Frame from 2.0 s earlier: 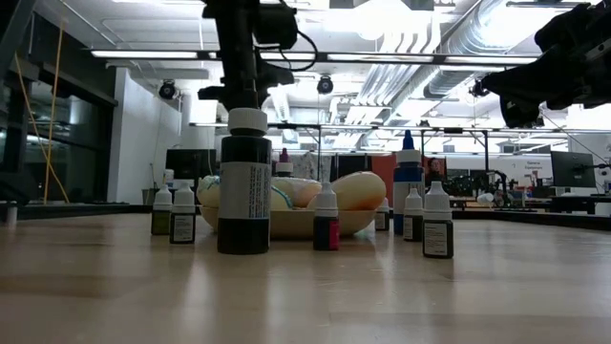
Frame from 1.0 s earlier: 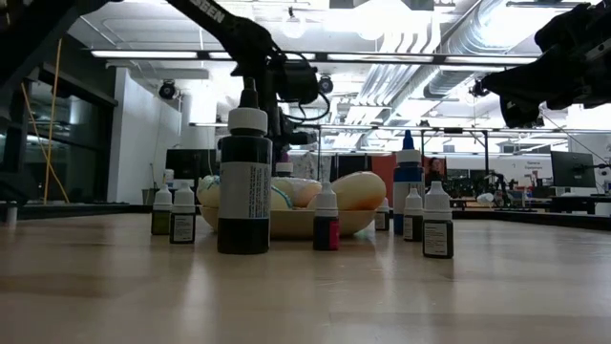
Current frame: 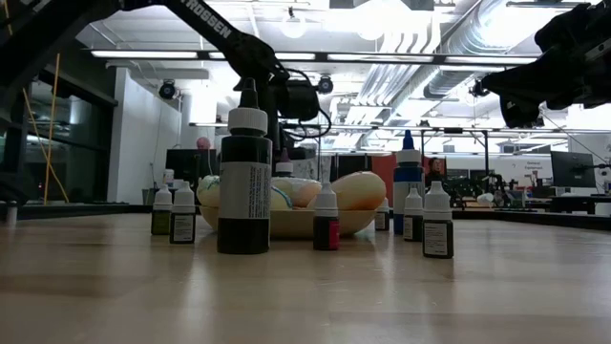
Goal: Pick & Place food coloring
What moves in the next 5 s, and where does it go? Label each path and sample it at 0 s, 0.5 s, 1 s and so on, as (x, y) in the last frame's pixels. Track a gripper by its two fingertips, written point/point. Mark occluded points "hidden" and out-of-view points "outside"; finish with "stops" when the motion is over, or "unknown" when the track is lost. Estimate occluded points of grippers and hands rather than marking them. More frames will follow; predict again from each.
robot's left gripper: (266, 201)/(269, 202) (266, 201)/(273, 202) (264, 201)/(273, 202) (265, 201)/(274, 202) (275, 178)/(293, 178) (287, 144)/(300, 139) (286, 141)/(286, 135) (285, 148)/(279, 142) (290, 159)/(284, 155) (288, 171)/(282, 169) (289, 171)/(283, 169)

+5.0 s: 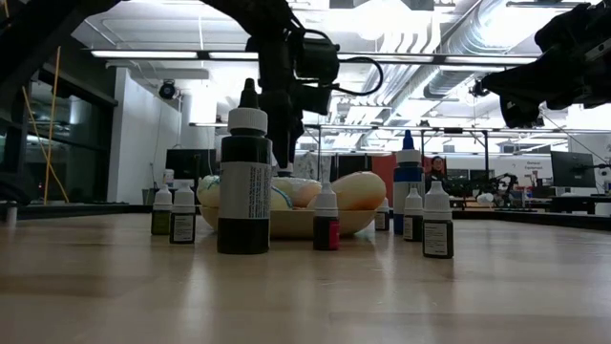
large food coloring bottle with purple nozzle: (284, 189) (284, 189) (284, 189) (285, 170) (288, 140) (290, 110) (291, 122) (292, 135) (291, 150) (285, 170) (282, 183)
robot's left gripper: (289, 171)/(283, 169) (288, 171)/(284, 170) (285, 171)/(283, 170) (288, 157)/(286, 156) (288, 126)/(287, 125) (285, 94)/(285, 91) (269, 102)/(274, 98) (281, 119)/(288, 116) (286, 139)/(294, 137) (279, 154)/(288, 154) (279, 165)/(287, 166)

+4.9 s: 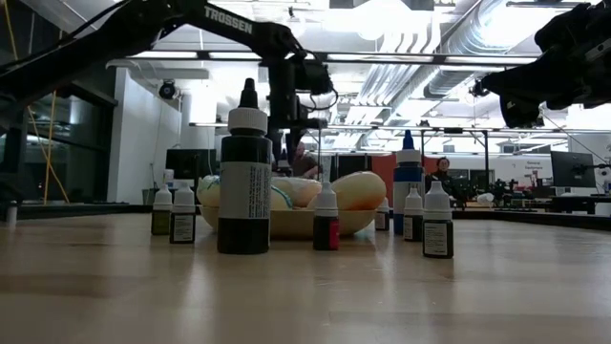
robot's left gripper: (280, 163)/(289, 164) (278, 170)/(286, 171) (277, 170)/(287, 171) (276, 170)/(287, 171) (274, 170)/(285, 171) (288, 156)/(298, 157) (283, 125)/(297, 125) (255, 101)/(267, 96) (219, 125)/(219, 121) (221, 167)/(192, 170) (228, 185)/(190, 193)

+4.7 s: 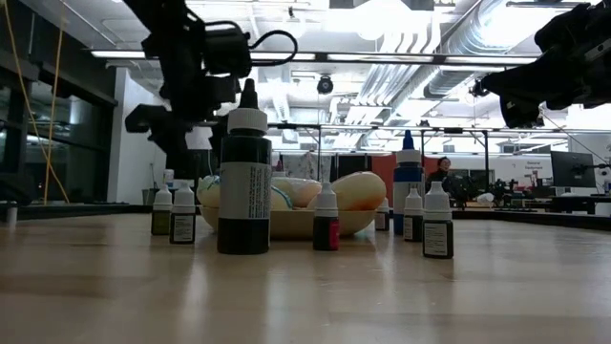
robot's left gripper: (227, 174)/(192, 179) (234, 189)/(196, 200) (246, 196)/(212, 205) (236, 196)/(199, 202) (241, 200)/(207, 203) (233, 201)/(209, 202) (230, 206)/(208, 206) (232, 205)/(212, 206) (225, 205)/(219, 205) (223, 187)/(220, 187) (236, 122)/(235, 121)

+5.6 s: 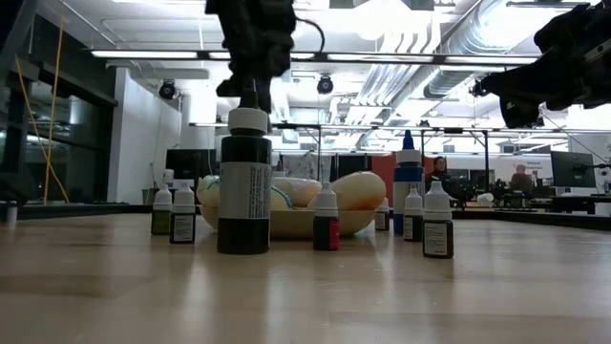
small dark food coloring bottle: (264, 120) (284, 153) hidden hidden hidden hidden hidden hidden hidden hidden hidden
robot's left gripper: (265, 117)/(267, 115) (283, 150)/(286, 149) (285, 176)/(288, 175) (286, 191)/(289, 192) (283, 192)/(286, 192) (284, 195)/(287, 195) (285, 201)/(288, 202) (282, 201)/(291, 202) (280, 200)/(294, 201) (290, 163)/(303, 164) (276, 120)/(289, 120)

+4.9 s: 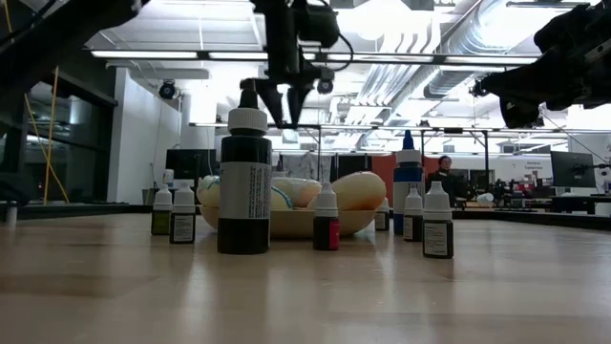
robot's left gripper: (281, 128)/(294, 128) (248, 94)/(260, 94) (182, 107)/(196, 104) (142, 132)/(160, 128) (128, 165)/(152, 160) (155, 172)/(181, 167) (150, 190)/(177, 189) (147, 198)/(172, 198) (149, 206)/(174, 207) (150, 208)/(174, 209) (160, 208)/(164, 208)

